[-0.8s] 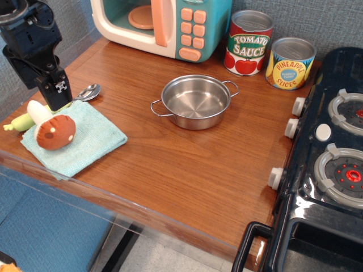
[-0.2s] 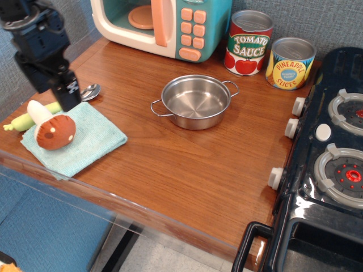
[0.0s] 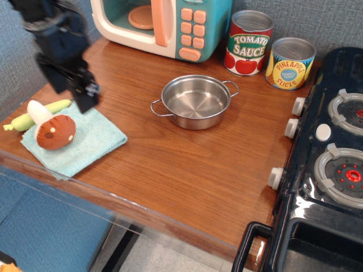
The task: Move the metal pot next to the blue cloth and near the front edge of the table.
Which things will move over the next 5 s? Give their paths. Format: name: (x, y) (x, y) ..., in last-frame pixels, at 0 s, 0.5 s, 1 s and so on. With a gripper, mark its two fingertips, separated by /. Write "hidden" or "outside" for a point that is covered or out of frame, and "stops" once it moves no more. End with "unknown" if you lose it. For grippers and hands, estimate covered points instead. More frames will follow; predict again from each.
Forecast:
metal pot: (196, 102) (196, 102) (196, 102) (196, 102) (198, 105) (193, 104) (170, 121) (141, 158) (150, 158) (168, 159) (174, 162)
black robot gripper: (60, 91)/(87, 110) (135, 104)/(160, 127) (190, 110)/(214, 135) (203, 112)/(225, 139) (209, 124)/(223, 142) (210, 123)/(217, 131) (195, 137)/(204, 143) (170, 174)/(180, 180) (178, 177)/(187, 183) (194, 178)/(204, 184) (191, 167)/(225, 182)

